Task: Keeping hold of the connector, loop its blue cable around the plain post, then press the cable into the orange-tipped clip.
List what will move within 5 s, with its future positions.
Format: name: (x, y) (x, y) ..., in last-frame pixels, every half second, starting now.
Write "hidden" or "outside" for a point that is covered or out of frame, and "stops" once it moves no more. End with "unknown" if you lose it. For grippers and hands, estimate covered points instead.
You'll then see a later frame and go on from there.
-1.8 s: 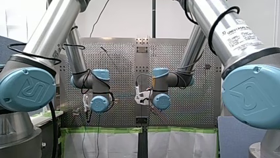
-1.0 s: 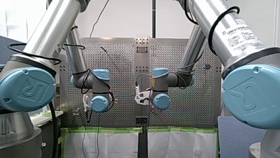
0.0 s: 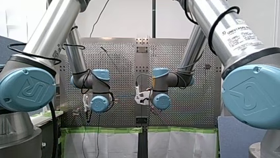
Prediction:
robot's left gripper: (110, 96) (110, 96) (110, 96) (110, 96) (110, 96) (110, 96) (110, 96) (110, 96) (106, 94) (106, 93) (110, 87)
robot's right gripper: (150, 93) (150, 93) (150, 93) (150, 93) (150, 93) (150, 93) (152, 96) (153, 109) (154, 110) (154, 110) (166, 104)

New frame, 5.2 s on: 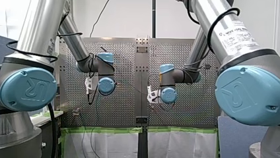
blue cable with connector: (104, 109) (104, 100) (102, 92) (100, 86) (98, 81) (99, 81) (96, 82) (91, 84) (86, 86) (85, 88) (88, 90)
robot's left gripper: (109, 82) (109, 69) (108, 55) (104, 41) (104, 31) (101, 28) (98, 34) (93, 39) (87, 47) (88, 50) (91, 57)
robot's right gripper: (165, 96) (158, 76) (154, 53) (149, 42) (146, 40) (144, 37) (140, 40) (140, 41) (140, 45) (140, 48) (140, 55)

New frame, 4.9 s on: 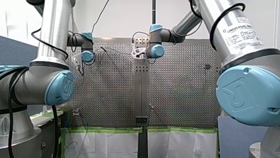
blue cable with connector: (87, 89) (92, 93) (97, 94) (96, 95) (97, 96) (99, 97) (101, 97) (103, 98) (104, 97) (104, 95) (104, 93)
robot's left gripper: (90, 54) (93, 62) (93, 62) (93, 62) (93, 62) (93, 62) (92, 62) (93, 62) (92, 62) (91, 62) (89, 63)
robot's right gripper: (140, 54) (140, 63) (138, 76) (137, 91) (140, 104) (145, 118) (157, 139) (169, 144) (168, 135) (169, 125) (169, 114)

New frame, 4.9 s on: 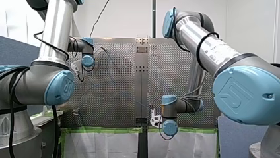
robot's left gripper: (89, 63) (90, 63) (91, 64) (91, 64) (93, 64) (91, 68) (89, 78) (89, 80) (90, 81) (84, 80) (83, 75)
robot's right gripper: (169, 116) (170, 106) (171, 112) stops

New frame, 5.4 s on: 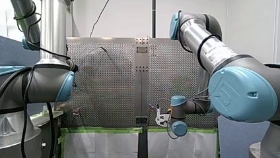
robot's left gripper: (76, 70) (86, 65) (93, 57) (93, 54) (92, 50) (88, 52) (86, 57) (85, 56) (85, 61) (81, 64) (80, 70)

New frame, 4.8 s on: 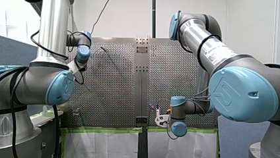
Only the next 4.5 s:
robot's left gripper: (80, 69) (82, 71) (88, 78) (91, 76) (93, 75) (95, 68) (94, 66) (94, 61) (90, 51) (85, 43)

